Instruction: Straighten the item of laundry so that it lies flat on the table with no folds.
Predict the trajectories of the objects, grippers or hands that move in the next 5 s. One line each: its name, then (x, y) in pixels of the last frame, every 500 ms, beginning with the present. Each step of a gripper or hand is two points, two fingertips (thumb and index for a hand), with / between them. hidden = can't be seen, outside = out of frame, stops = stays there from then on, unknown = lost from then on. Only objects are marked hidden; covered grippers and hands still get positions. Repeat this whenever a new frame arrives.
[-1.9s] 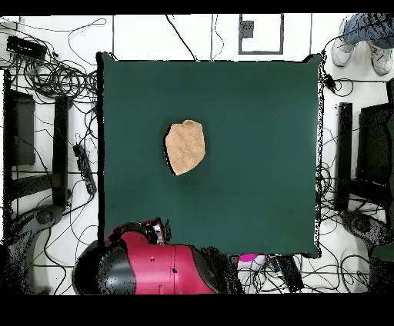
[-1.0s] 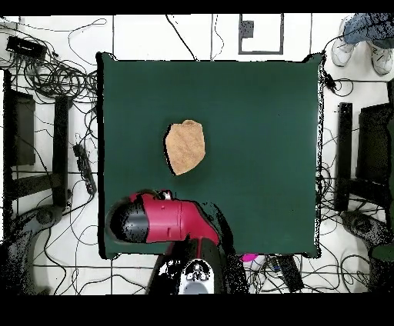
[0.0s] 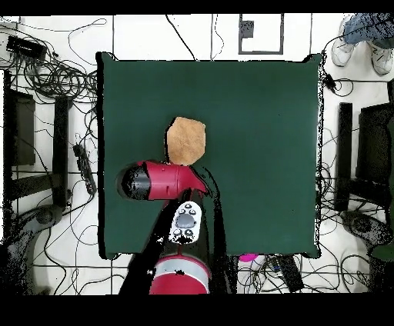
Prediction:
robot gripper: (158, 169)/(172, 168) (147, 160)/(162, 160) (135, 156)/(150, 156) (124, 155)/(138, 154) (121, 154)/(136, 153) (122, 150)/(137, 148) (115, 139)/(130, 137) (104, 132)/(119, 129) (94, 138)/(109, 135) (88, 144)/(103, 140) (85, 142)/(99, 139)

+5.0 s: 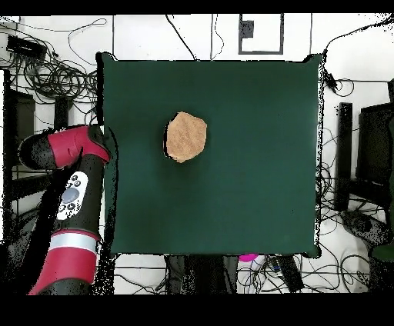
robot gripper: (84, 142)/(99, 138) (75, 136)/(89, 132) (69, 135)/(84, 131) (56, 141)/(71, 137) (33, 151)/(48, 147) (33, 151)/(48, 147) (33, 151)/(48, 147) (17, 158)/(32, 154) outside outside outside
human hand: outside outside outside outside outside outside outside (163, 22)/(155, 31) (150, 52)/(137, 59) (140, 68)/(127, 74) outside

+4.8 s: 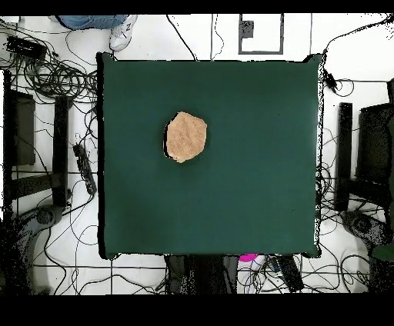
human hand: outside outside outside outside (77, 38)/(93, 42) (133, 45)/(151, 44) (53, 56)/(49, 71) outside (52, 91)/(71, 96) (150, 67)/(175, 58) (114, 71)/(137, 66)

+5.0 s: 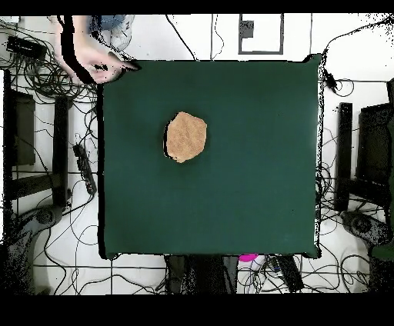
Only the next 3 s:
human hand: (112, 71)/(135, 66) (129, 68)/(155, 61) (139, 65)/(167, 57) outside outside (13, 56)/(12, 66) (0, 71)/(0, 86)

